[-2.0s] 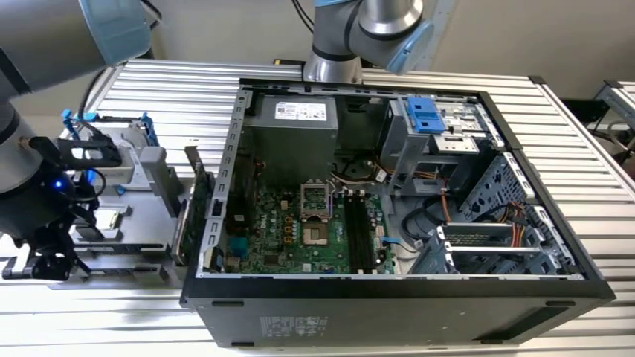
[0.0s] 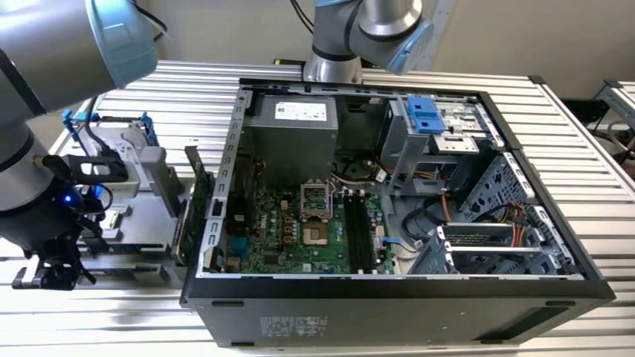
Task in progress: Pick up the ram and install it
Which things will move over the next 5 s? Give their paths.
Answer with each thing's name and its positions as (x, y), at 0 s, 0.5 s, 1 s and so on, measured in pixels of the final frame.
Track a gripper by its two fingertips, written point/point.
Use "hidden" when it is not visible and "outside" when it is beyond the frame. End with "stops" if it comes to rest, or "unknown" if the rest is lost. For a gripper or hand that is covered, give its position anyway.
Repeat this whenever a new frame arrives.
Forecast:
gripper: (101, 234)/(76, 295) (101, 236)/(77, 296) (101, 239)/(77, 298) (103, 241)/(79, 300) (103, 242)/(80, 302) (103, 242)/(81, 302) (104, 241)/(81, 300) (104, 241)/(81, 300) (97, 272)/(97, 272) stops

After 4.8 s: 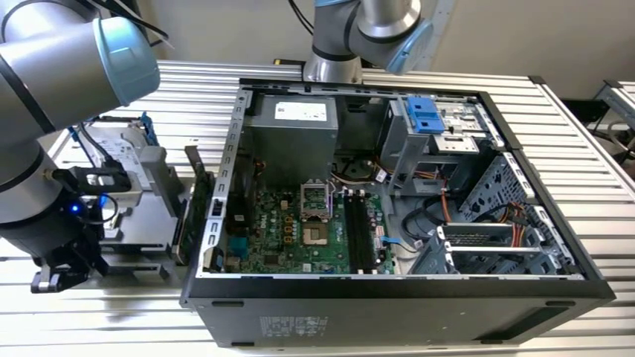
RAM stick: (108, 270) (108, 269) (108, 268) (108, 268) (106, 266) (103, 264) (101, 261) (98, 259) (96, 257) (94, 255) (92, 253)
gripper: (97, 272)/(97, 272) (97, 272)/(97, 272) (97, 272)/(97, 272) (96, 271)/(96, 271) (94, 269)/(94, 269) (92, 267)/(92, 267) (90, 264)/(90, 264) (88, 262)/(88, 262) (86, 260)/(86, 260) (84, 258)/(84, 258) (82, 257)/(82, 257)

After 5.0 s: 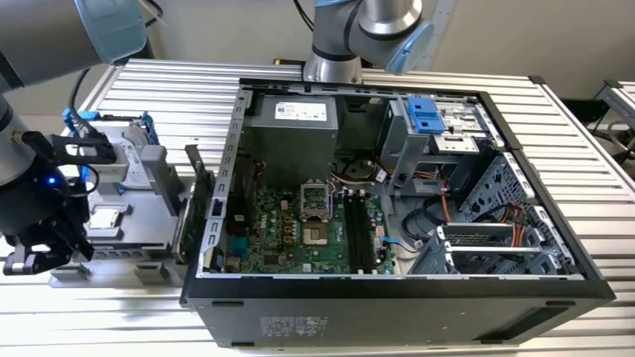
RAM stick: (92, 253) (91, 251) (89, 250) (88, 248) (86, 247) (85, 246) (84, 244) (83, 243) stops
gripper: (82, 257)/(82, 257) (81, 255)/(81, 255) (79, 253)/(79, 253) (78, 252)/(78, 252) (76, 250)/(76, 250) (75, 249)/(75, 249) (74, 248)/(74, 248) (73, 246)/(73, 246) stops

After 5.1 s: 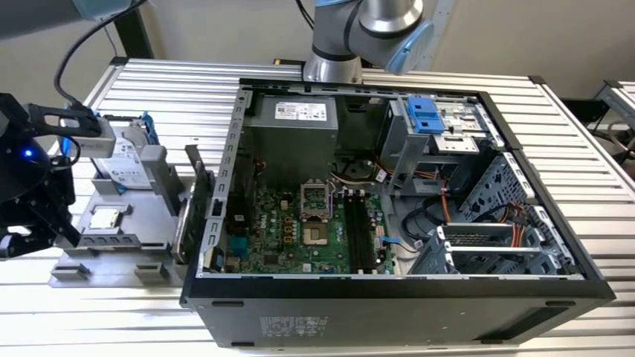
RAM stick: (79, 239) (78, 237) (77, 235) (76, 233) (74, 230) (72, 227) (70, 223) (68, 220) (66, 219) (65, 215) (64, 208)
gripper: (69, 243)/(69, 243) (67, 241)/(67, 241) (65, 238)/(65, 238) (62, 236)/(62, 236) (60, 233)/(60, 233) (57, 230)/(57, 230) (54, 227)/(54, 227) (50, 223)/(50, 223) (48, 220)/(48, 220) (47, 218)/(47, 218) (44, 215)/(44, 215)

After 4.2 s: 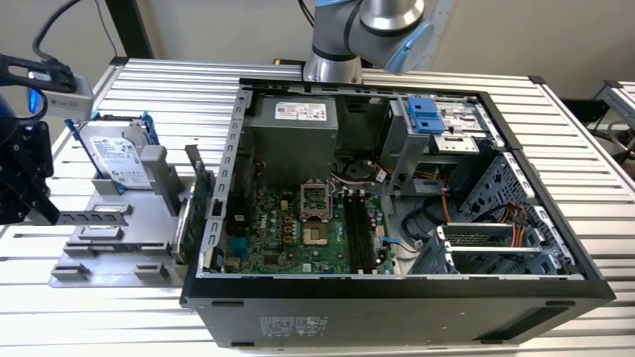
RAM stick: (65, 218) (65, 212) (64, 206) (63, 200) (62, 194) (61, 185) (59, 176) (58, 166) (56, 158) (53, 151) (51, 145)
gripper: (48, 220)/(48, 220) (45, 217)/(45, 217) (44, 212)/(44, 212) (44, 204)/(44, 204) (45, 195)/(45, 195) (45, 186)/(45, 186) (46, 177)/(46, 177) (46, 168)/(46, 168) (45, 160)/(45, 160) (40, 152)/(40, 152) (37, 147)/(37, 147)

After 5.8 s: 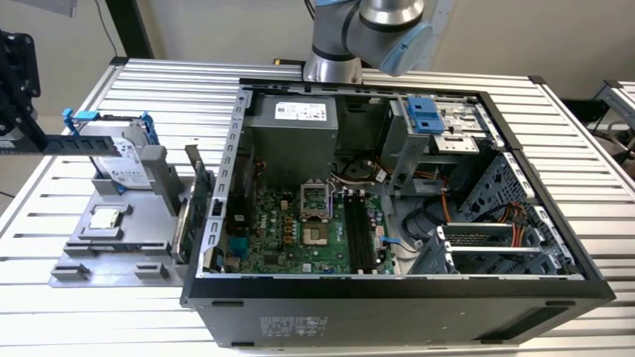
RAM stick: (51, 145) (53, 145) (59, 145) (69, 146) (81, 146) (94, 146) (111, 148) (128, 149) (144, 150) (158, 152) (172, 153)
gripper: (37, 146)/(37, 146) (38, 146)/(38, 146) (44, 146)/(44, 146) (55, 147)/(55, 147) (68, 147)/(68, 147) (83, 148)/(83, 148) (101, 149)/(101, 149) (117, 150)/(117, 150) (133, 151)/(133, 151) (148, 152)/(148, 152) (163, 154)/(163, 154)

